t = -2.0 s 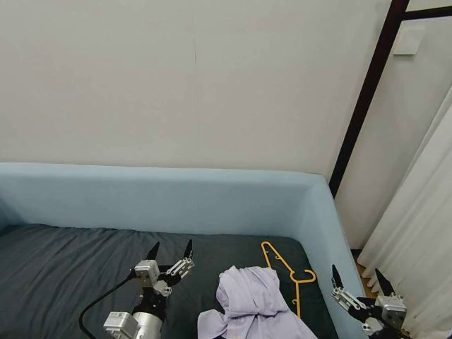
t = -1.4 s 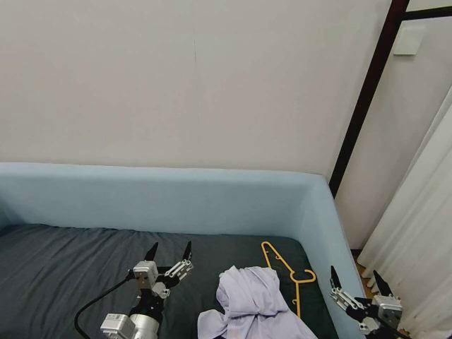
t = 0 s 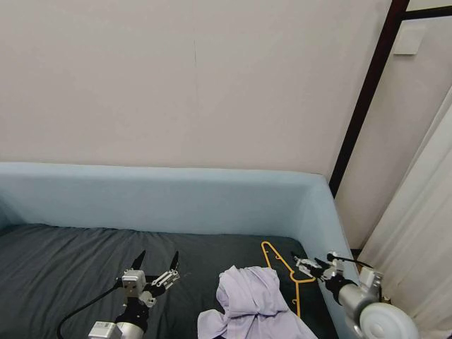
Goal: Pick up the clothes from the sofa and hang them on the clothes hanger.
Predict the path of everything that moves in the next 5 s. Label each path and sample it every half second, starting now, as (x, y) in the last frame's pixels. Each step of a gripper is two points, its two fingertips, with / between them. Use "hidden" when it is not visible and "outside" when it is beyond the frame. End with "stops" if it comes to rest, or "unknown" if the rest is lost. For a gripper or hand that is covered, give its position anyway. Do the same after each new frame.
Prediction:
lavender shirt: (253, 311) (253, 311) (253, 311) (253, 311) (255, 307) (259, 287) (263, 246) (274, 234) (285, 222) (266, 251) (248, 279)
robot's left gripper: (145, 253)/(175, 253) (136, 254)/(168, 253) (135, 255)/(166, 254) (135, 256)/(166, 254) (137, 257)/(167, 255) (139, 257)/(170, 255) (140, 256)/(171, 254) (140, 256)/(170, 253) (139, 253)/(169, 250) (134, 254)/(164, 252) (127, 259)/(158, 256)
robot's right gripper: (316, 259)/(294, 253) (285, 281)/(266, 273) (282, 287)/(263, 280) (275, 285)/(267, 283) (272, 273)/(272, 273) (269, 227)/(269, 227) (280, 191)/(280, 191) (291, 160)/(291, 160) (300, 172)/(300, 172) (277, 227)/(277, 227) (254, 242)/(251, 242)

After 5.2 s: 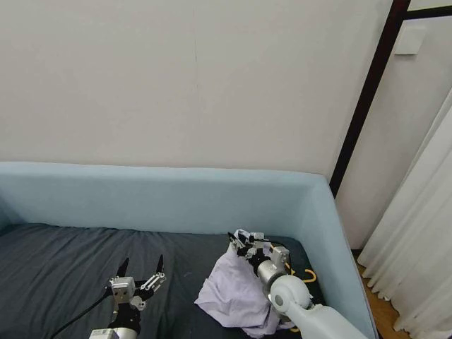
lavender shirt: (240, 291) (243, 290) (246, 290) (246, 290) (246, 290) (246, 290) (246, 290) (248, 287) (257, 273) (260, 269) (259, 267)
robot's right gripper: (237, 234)/(231, 234) (275, 271)/(256, 271) (289, 288)/(268, 279) (282, 295)/(263, 286) (285, 294)/(267, 287) (287, 297)/(268, 290) (278, 291)/(269, 287) (273, 282)/(273, 282) (274, 227)/(274, 227) (304, 145)/(303, 145) (327, 73)/(327, 73)

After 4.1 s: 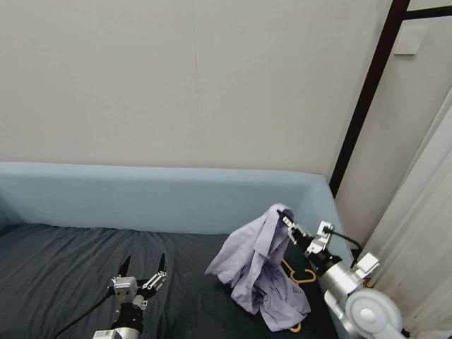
lavender shirt: (260, 270) (260, 268) (259, 267) (259, 266) (251, 294) (250, 291) stops
robot's left gripper: (130, 258)/(161, 255) (129, 257)/(160, 254) (127, 256)/(159, 252) (127, 256)/(159, 253) (121, 259)/(154, 255) (121, 259)/(153, 255) (126, 258)/(158, 254) (125, 258)/(157, 255) (122, 260)/(154, 256) stops
robot's right gripper: (279, 212)/(279, 212) (308, 135)/(308, 135) (327, 53)/(327, 53) (282, 185)/(282, 185) (246, 254)/(246, 254) (232, 251)/(229, 251) (248, 258)/(233, 258) (265, 266)/(244, 267) (264, 264)/(247, 278) (262, 250)/(246, 265) (264, 263)/(250, 281)

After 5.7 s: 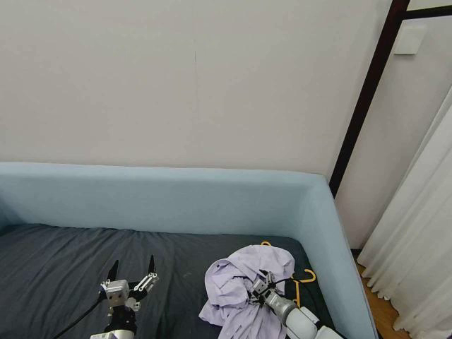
robot's left gripper: (118, 262)/(150, 257) (120, 262)/(152, 257) (119, 263)/(151, 257) (122, 262)/(153, 257) (121, 263)/(153, 257) (122, 263)/(154, 257) (122, 263)/(153, 258) (121, 263)/(152, 258) (123, 262)/(155, 257) (143, 259)/(170, 257) (183, 280)/(202, 289)
robot's right gripper: (260, 271)/(247, 288) (260, 266)/(247, 280) (253, 276)/(244, 286) (260, 275)/(254, 282) (258, 268)/(249, 275) (260, 269)/(251, 276) (257, 273)/(251, 280) (257, 274)/(255, 277) (259, 270)/(259, 270) (255, 256)/(255, 256) (260, 245)/(260, 245)

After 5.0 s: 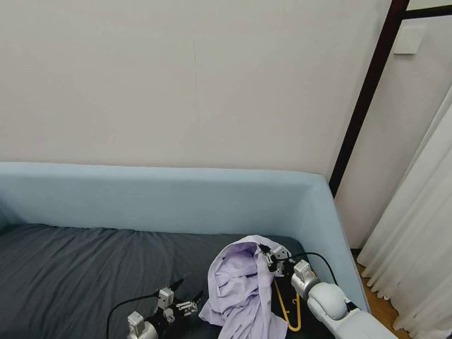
lavender shirt: (244, 288) (244, 288) (244, 288) (244, 288) (243, 276) (233, 230) (227, 188) (226, 215) (224, 258) (223, 260) (222, 252)
robot's left gripper: (183, 280)/(202, 289) (193, 298)/(212, 306) (207, 303)/(220, 307) (215, 305)/(217, 305) (206, 277)/(206, 277) (200, 171)/(200, 171) (163, 91)/(163, 91) (182, 189)/(182, 189) (177, 221)/(177, 221) (175, 214)/(175, 214) (163, 195)/(163, 195)
robot's right gripper: (260, 245)/(260, 245) (262, 245)/(262, 245) (261, 246)/(260, 246) (261, 244)/(261, 244) (268, 235)/(268, 235) (278, 170)/(278, 170) (309, 92)/(309, 92) (286, 188)/(285, 188) (276, 217)/(276, 217) (273, 207)/(273, 207) (272, 200)/(272, 200)

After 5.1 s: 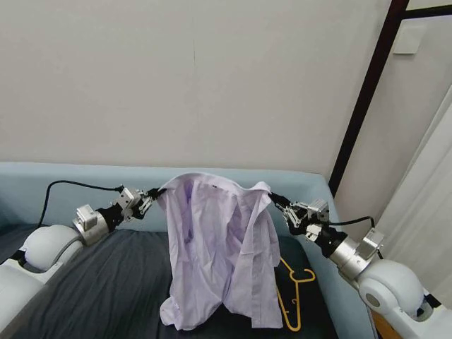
lavender shirt: (222, 251) (207, 217) (210, 237) (218, 271) (218, 286) (212, 288) stops
orange clothes hanger: (288, 284) (288, 284) (288, 284) (288, 284) (288, 284) (288, 284) (288, 284) (289, 284) (290, 274) (289, 253) (280, 253)
robot's left gripper: (163, 186)/(163, 186) (124, 131)/(124, 131) (156, 185)/(156, 185) (182, 227)/(182, 227) (180, 227)/(180, 227) (172, 225)/(172, 225) (170, 222)/(170, 222) (169, 219)/(169, 219) (170, 220)/(170, 220) (173, 220)/(173, 220) (179, 218)/(179, 218)
robot's right gripper: (272, 193)/(272, 193) (280, 146)/(280, 146) (277, 168)/(277, 168) (273, 228)/(273, 228) (276, 257)/(270, 260) (306, 289)/(287, 290) (306, 293)/(284, 291) (310, 292)/(295, 290) (303, 294)/(299, 294) (308, 258)/(307, 258) (300, 261)/(298, 262)

